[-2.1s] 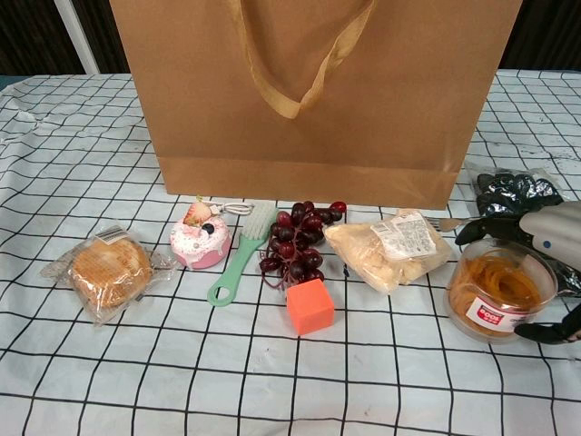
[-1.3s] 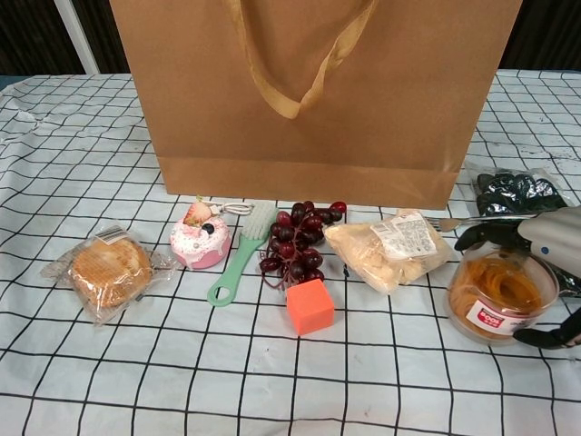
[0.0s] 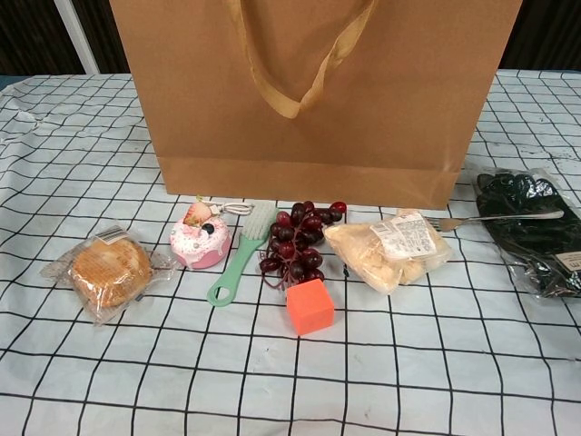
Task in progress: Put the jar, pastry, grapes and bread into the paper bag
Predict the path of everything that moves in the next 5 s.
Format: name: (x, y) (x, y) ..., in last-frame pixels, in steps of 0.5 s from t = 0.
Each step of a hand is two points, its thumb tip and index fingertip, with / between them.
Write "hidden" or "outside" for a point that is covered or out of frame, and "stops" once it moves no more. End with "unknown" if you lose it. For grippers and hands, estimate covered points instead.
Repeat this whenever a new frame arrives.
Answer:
wrapped triangular pastry: (389, 250) (389, 250) (389, 250) (389, 250) (389, 250) (389, 250) (389, 250) (389, 250) (389, 249) (385, 246) (395, 227)
right robot hand: outside outside outside outside outside outside (570, 270)/(487, 165) (431, 278)/(357, 183) (401, 275)/(331, 199) (402, 269)/(339, 212) (407, 246)/(360, 196)

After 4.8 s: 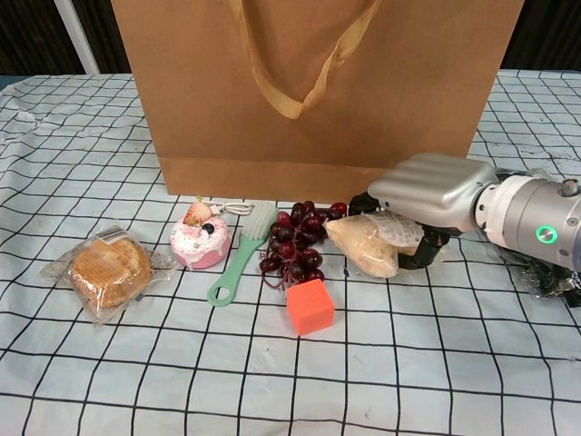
wrapped triangular pastry: (386, 242) (408, 206) (543, 62) hidden hidden hidden hidden hidden hidden hidden hidden
right robot hand: (399, 262)/(350, 213) (418, 223)/(375, 169) outside outside outside outside outside outside (516, 242)/(433, 174) (428, 263)/(345, 198) (349, 250)/(263, 190)

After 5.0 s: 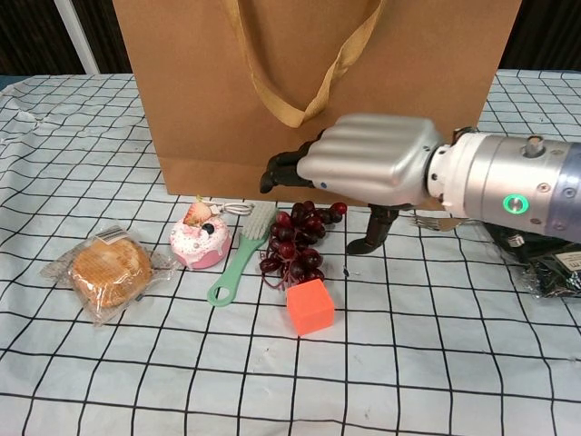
bunch of red grapes: (299, 243) (298, 244) (298, 243) (314, 246) (326, 255) (325, 248) (383, 177) hidden hidden hidden hidden
orange cube: (310, 307) (310, 307) (310, 307) (310, 307) (318, 316) (320, 321) stops
right robot hand: (349, 250)/(263, 190) (330, 262)/(255, 214) (321, 266)/(264, 233) (329, 253)/(297, 234) (335, 254)/(314, 240) (330, 243)/(314, 231) (387, 171)/(371, 157) outside outside outside outside

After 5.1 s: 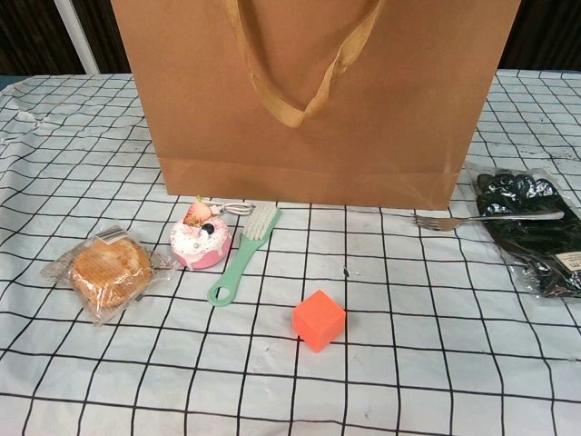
wrapped round bread: (110, 273) (110, 273) (110, 273) (110, 273) (110, 274) (111, 274) (111, 273) (114, 269) (99, 221) (112, 136) hidden
pink strawberry cake: (200, 237) (200, 237) (200, 237) (200, 237) (200, 237) (200, 237) (188, 231) (187, 231) (182, 218) stops
left robot hand: outside outside outside outside (13, 247)/(80, 147) (79, 308)/(161, 217) (87, 303)/(162, 230) (88, 292)/(161, 233) (66, 248)/(139, 190) (72, 170)/(155, 95) outside

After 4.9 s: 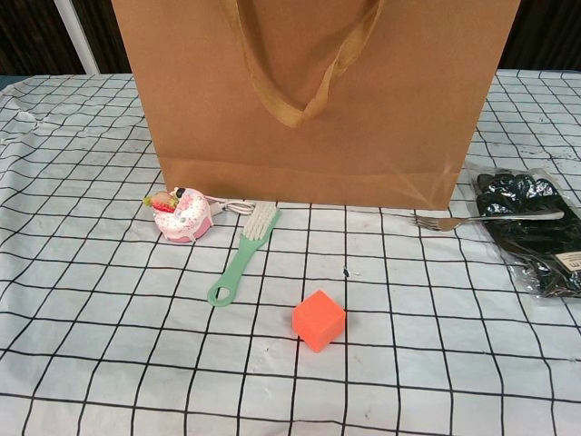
pink strawberry cake: (181, 214) (181, 214) (181, 214) (181, 214) (181, 214) (181, 214) (181, 214) (181, 215) (181, 217) (182, 210) (180, 121)
left robot hand: outside outside outside outside outside (48, 245)/(99, 155) (117, 241)/(159, 167) (150, 243)/(190, 176) (169, 245)/(205, 189) (174, 238)/(208, 187) (172, 166)/(216, 85)

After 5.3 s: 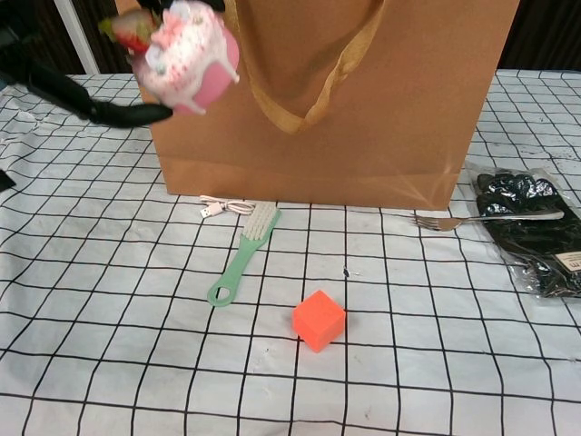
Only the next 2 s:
robot's left hand: (174, 77) outside outside outside outside

